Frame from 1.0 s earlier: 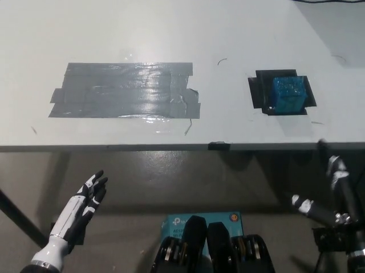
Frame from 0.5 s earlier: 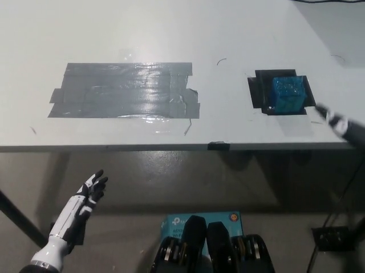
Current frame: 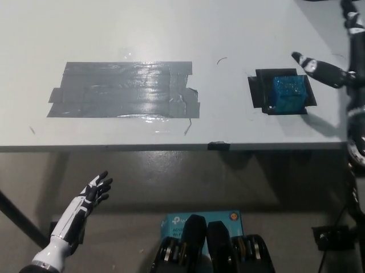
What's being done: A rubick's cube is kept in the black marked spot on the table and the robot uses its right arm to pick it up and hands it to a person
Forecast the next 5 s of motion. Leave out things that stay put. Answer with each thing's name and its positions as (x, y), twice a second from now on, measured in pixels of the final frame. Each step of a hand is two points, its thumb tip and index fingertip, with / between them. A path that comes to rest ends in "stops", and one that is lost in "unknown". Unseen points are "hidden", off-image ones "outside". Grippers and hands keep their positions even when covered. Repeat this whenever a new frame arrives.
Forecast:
blue Rubik's cube: (289, 95) (289, 95) (289, 95) (289, 95) (289, 95) (289, 95) (287, 93) (283, 91) (281, 90) (290, 85) (296, 83)
left robot hand: (95, 187)/(106, 172) (96, 186)/(108, 170) (94, 184)/(105, 169) (92, 183)/(104, 168) (91, 182)/(102, 167) (89, 179)/(100, 164) (89, 178)/(100, 162) (89, 174)/(100, 159) (88, 171)/(100, 155) (88, 169)/(100, 153) (89, 168)/(101, 152)
right robot hand: (293, 54)/(344, 1) (268, 90)/(297, 46) (265, 91)/(296, 56) (265, 93)/(296, 53) (263, 76)/(305, 29) (266, 99)/(304, 55) (264, 101)/(299, 60) (262, 99)/(293, 58) (263, 95)/(278, 67) (270, 83)/(292, 61) (277, 81)/(305, 53)
human hand: outside outside (217, 38)/(224, 68) (202, 53)/(217, 91) (198, 54)/(217, 97) (195, 50)/(215, 93) outside outside outside outside outside

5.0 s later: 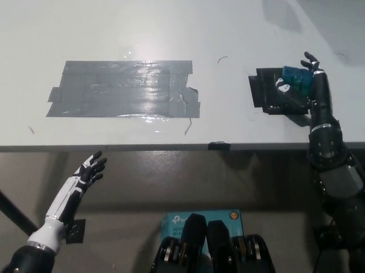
blue Rubik's cube: (297, 83) (305, 60) (315, 18) hidden (237, 20) (227, 38) (214, 44) hidden hidden hidden hidden
left robot hand: (90, 168)/(101, 152) (90, 168)/(101, 152) (94, 170)/(103, 154) (97, 171)/(104, 155) (100, 170)/(106, 154) (103, 170)/(107, 153) (104, 169)/(108, 151) (105, 169)/(108, 152) (106, 175)/(108, 161) (107, 191)/(109, 178) (111, 203)/(113, 190)
right robot hand: (278, 81)/(306, 53) (285, 49)/(321, 20) (287, 14)/(328, 6) outside (214, 18)/(245, 0) (204, 38)/(228, 19) (208, 50)/(231, 20) (220, 28)/(256, 5) (233, 88)/(266, 48) (263, 163)/(296, 111) (290, 195)/(327, 147)
human hand: outside outside (198, 57)/(216, 89) (192, 61)/(210, 95) (191, 53)/(210, 83) (206, 37)/(209, 65) (202, 32)/(198, 55) outside outside outside outside

